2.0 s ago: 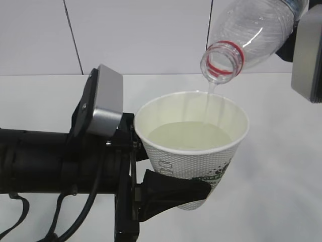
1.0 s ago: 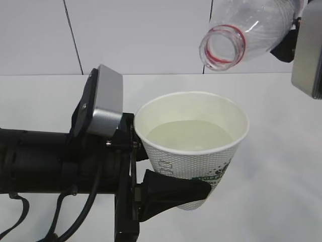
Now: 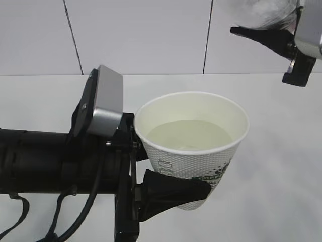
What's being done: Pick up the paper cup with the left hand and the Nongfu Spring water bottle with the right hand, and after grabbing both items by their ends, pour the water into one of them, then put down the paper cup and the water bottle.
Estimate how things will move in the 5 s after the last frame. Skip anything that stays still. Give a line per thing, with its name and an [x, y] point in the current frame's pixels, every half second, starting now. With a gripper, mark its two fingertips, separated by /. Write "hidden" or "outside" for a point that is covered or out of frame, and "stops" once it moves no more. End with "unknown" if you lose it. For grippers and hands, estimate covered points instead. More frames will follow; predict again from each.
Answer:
clear water bottle with red label: [264, 3] [264, 3] [260, 14] [262, 10] [261, 13] [261, 23] [263, 44] [268, 69] [278, 85] [298, 90] [318, 93]
robot's right gripper: [238, 28]/outside [238, 29]/outside [238, 42]/[246, 4] [236, 41]/[247, 5] [236, 42]/[247, 7] [233, 60]/[246, 29] [234, 75]/[249, 49] [237, 102]/[254, 81] [245, 119]/[263, 102] [265, 115]/[287, 104] [298, 108]/outside

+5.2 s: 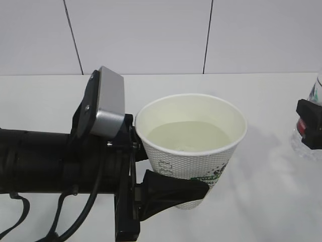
white paper cup: [191, 148] [191, 148] [191, 148] [190, 148] [190, 149] [190, 149] [189, 149] [190, 154] [191, 156] stops
clear water bottle with red label: [321, 94] [321, 92] [321, 89] [302, 86] [281, 84] [264, 91] [256, 89] [255, 90] [255, 92] stops
robot's left gripper: [192, 152]/[204, 185] [192, 152]/[204, 185] [192, 152]/[204, 185] [192, 152]/[203, 185] [192, 152]/[203, 185] [191, 153]/[202, 185] [190, 153]/[202, 185] [190, 154]/[201, 186] [192, 159]/[203, 191] stops
robot's right gripper: [302, 107]/outside [304, 104]/outside [297, 106]/outside [276, 101]/[299, 97] [259, 98]/[280, 94] [246, 101]/[266, 98] [239, 98]/[258, 95] [237, 102]/[256, 99] [237, 99]/[260, 96] [236, 97]/[261, 95] [239, 81]/[265, 79]

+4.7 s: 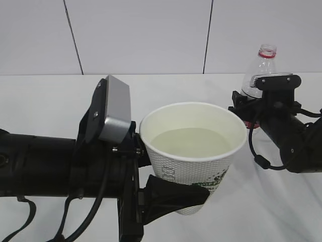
white paper cup: [192, 155] [193, 155] [193, 154] [193, 154] [193, 154] [193, 154] [194, 154] [194, 153] [187, 141] [171, 114] [144, 90]
robot's left gripper: [193, 159]/[204, 191] [194, 159]/[205, 191] [195, 158]/[206, 191] [196, 158]/[206, 191] [196, 158]/[206, 191] [196, 158]/[206, 191] [196, 158]/[207, 191] [196, 158]/[207, 191] [193, 141]/[207, 169] [179, 116]/[196, 138] [148, 97]/[164, 112]
robot's right gripper: [236, 97]/[261, 95] [242, 71]/[269, 69] [246, 56]/[274, 55] [253, 50]/[283, 48] [269, 44]/[301, 41] [290, 53]/outside [309, 73]/outside [315, 81]/outside stops

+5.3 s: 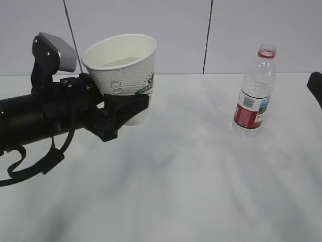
white paper cup: [123, 78] [87, 65] [57, 55] [37, 50] [32, 53] [33, 63] [36, 71] [46, 77] [53, 87] [58, 97] [60, 99]
robot's left gripper: [129, 87]/[146, 99] [93, 73]/[110, 80] [60, 64]/[78, 68] [42, 59]/[61, 63] [33, 62]/[53, 64] [34, 74]/[54, 74] [36, 82]/[55, 81] [47, 85]/[65, 85] [56, 100]/[72, 99] [58, 106]/[74, 105] [56, 107]/[78, 107]
robot's right gripper: [315, 82]/outside [315, 82]/outside [314, 82]/outside [314, 82]/outside [314, 82]/outside [314, 82]/outside [314, 82]/outside [314, 82]/outside [311, 91]/outside stops

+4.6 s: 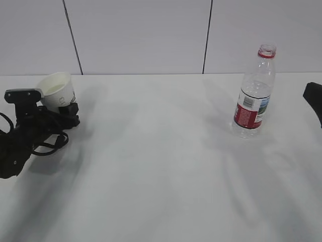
robot's left gripper: [58, 107]/[74, 106] [56, 107]/[79, 107] [57, 107]/[81, 107] [51, 127]/[76, 127] [38, 116]/[64, 116] [24, 110]/[51, 111] [4, 90]/[33, 91] outside/[12, 81] outside outside outside
robot's right gripper: [310, 92]/outside [310, 92]/outside [310, 92]/outside [310, 94]/outside [310, 94]/outside [308, 95]/outside [302, 98]/outside [301, 106]/outside [319, 94]/outside outside outside

